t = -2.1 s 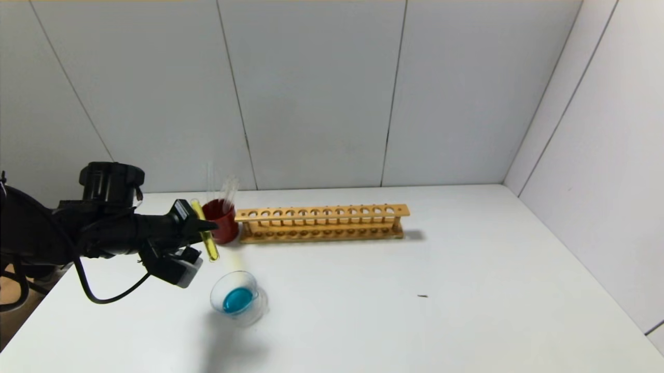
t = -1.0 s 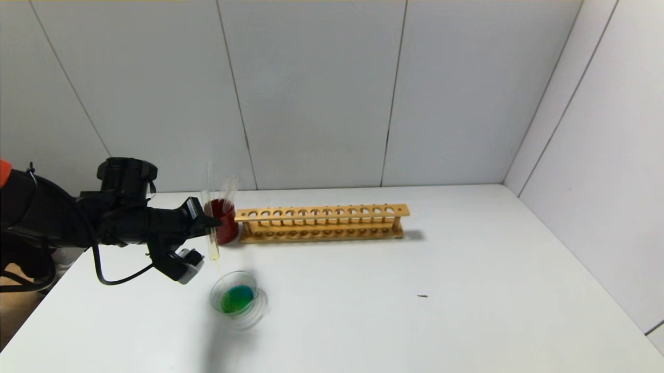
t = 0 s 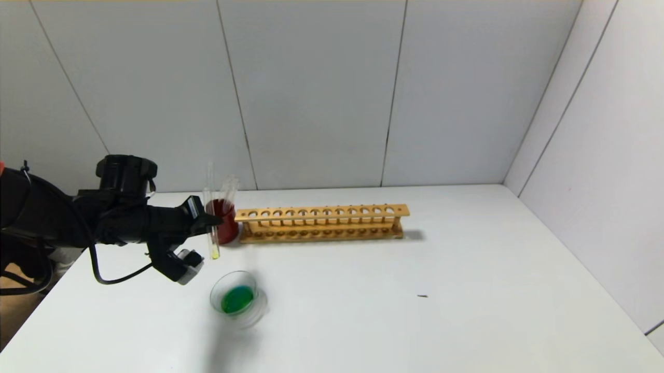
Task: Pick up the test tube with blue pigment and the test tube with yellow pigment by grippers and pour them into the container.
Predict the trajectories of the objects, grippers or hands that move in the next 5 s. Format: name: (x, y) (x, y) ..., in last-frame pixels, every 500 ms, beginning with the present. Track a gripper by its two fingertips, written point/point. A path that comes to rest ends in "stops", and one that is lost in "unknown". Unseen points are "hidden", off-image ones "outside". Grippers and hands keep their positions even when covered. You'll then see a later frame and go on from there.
glass test tube with yellow pigment: (211, 223) (212, 220) (213, 217) (213, 213) (214, 210) (214, 203) (211, 197) (207, 200) (184, 191) (178, 161) (183, 157)
robot's left gripper: (220, 220)/(216, 225) (220, 219)/(216, 223) (224, 217)/(219, 220) (223, 214)/(218, 217) (223, 210)/(218, 213) (224, 206)/(219, 208) (221, 195)/(217, 198) (218, 199)/(213, 202) (203, 192)/(202, 200) (180, 145)/(187, 150) (170, 134)/(177, 134)

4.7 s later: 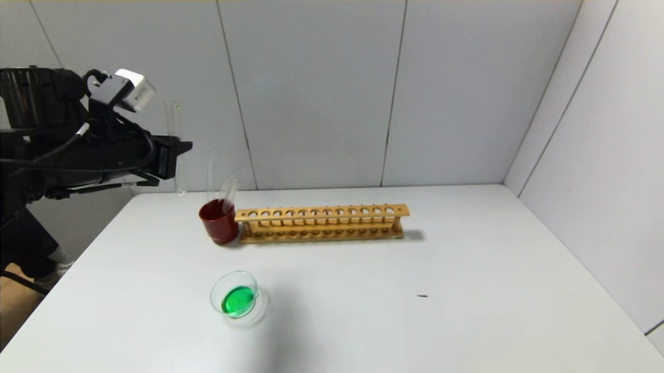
glass test tube with yellow pigment: (178, 149) (185, 161) (191, 172) (197, 183) (203, 193) (206, 199) stops
robot's left gripper: (179, 137)/(187, 140) (173, 140)/(180, 139) (189, 160)/(195, 160) (196, 170)/(202, 169) (200, 180)/(206, 179) (206, 189)/(212, 189) (207, 188)/(215, 188) (196, 186)/(226, 186) (182, 164)/(221, 164) (66, 76)/(131, 79) outside

